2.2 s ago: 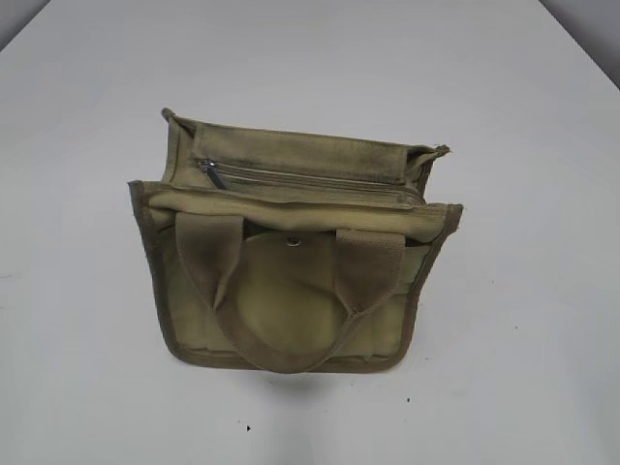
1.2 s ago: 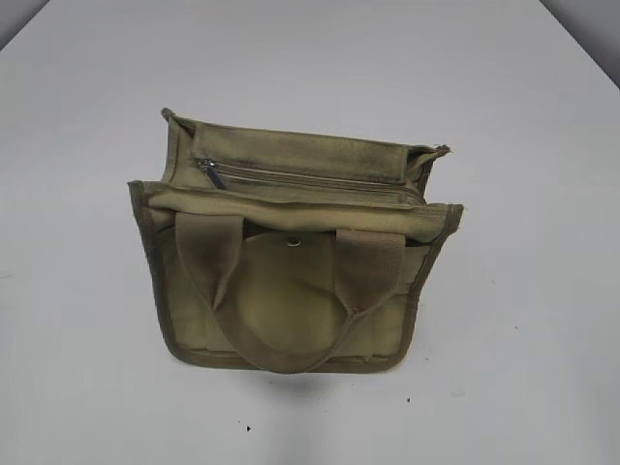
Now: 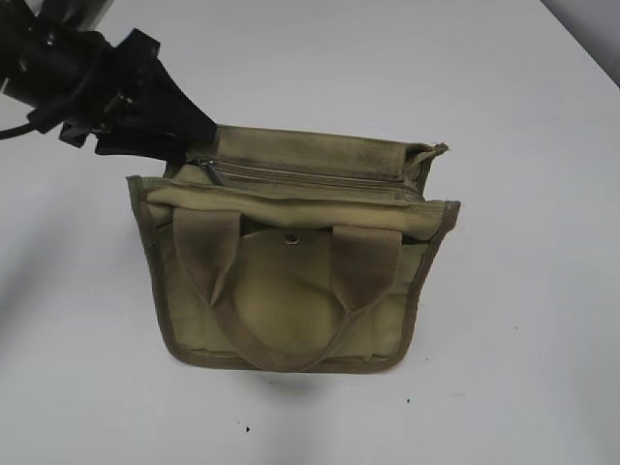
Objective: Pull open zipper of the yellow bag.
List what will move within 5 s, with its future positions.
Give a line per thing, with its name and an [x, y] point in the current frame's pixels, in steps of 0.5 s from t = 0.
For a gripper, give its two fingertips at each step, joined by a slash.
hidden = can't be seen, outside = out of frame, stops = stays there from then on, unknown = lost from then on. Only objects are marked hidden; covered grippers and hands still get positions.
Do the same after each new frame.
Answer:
yellow canvas bag: [292, 246] [296, 248] [301, 249] [305, 248] [304, 250] [306, 249] [304, 245] [304, 244] [305, 240] stops
robot's left gripper: [197, 160]/[218, 146] [232, 147]/[242, 139] [253, 146]/[255, 145] [250, 130]/[252, 128] [249, 135]/[251, 133] [251, 129]/[253, 127] [255, 122]/[257, 120] [257, 122]/[259, 120] [260, 118]/[262, 115] [271, 106]/[273, 103] [273, 111]/[275, 108]
robot's right gripper: outside outside [514, 83]/[533, 65] [242, 123]/[261, 96] [218, 166]/[239, 138] [222, 176]/[246, 146] [246, 180]/[260, 160] [259, 194]/[260, 194] [231, 180]/[250, 162] [226, 163]/[252, 141] [238, 164]/[241, 162]

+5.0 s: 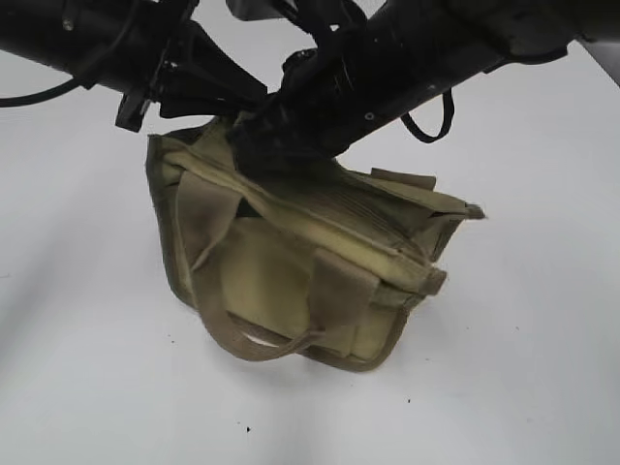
yellow canvas bag: [304, 237] [285, 248] [267, 262] [262, 265] [262, 267] [262, 268] [262, 268] [260, 263] [260, 252] stops
robot's left gripper: [273, 111]/[275, 108] [234, 127]/[236, 125] [194, 155]/[196, 154] [180, 171]/[183, 170] [179, 170]/[181, 169] [180, 174]/[182, 173] [170, 180]/[172, 179] [163, 176]/[165, 175] [141, 169]/[156, 166] outside outside
robot's right gripper: [238, 164]/[241, 162] [252, 195]/[252, 195] [261, 178]/[262, 177] [160, 213]/[191, 177] [179, 238]/[202, 206] [205, 241]/[205, 241] [269, 228]/[269, 228] [433, 200]/[434, 200] [440, 207]/[458, 195] [554, 156]/[607, 130] outside

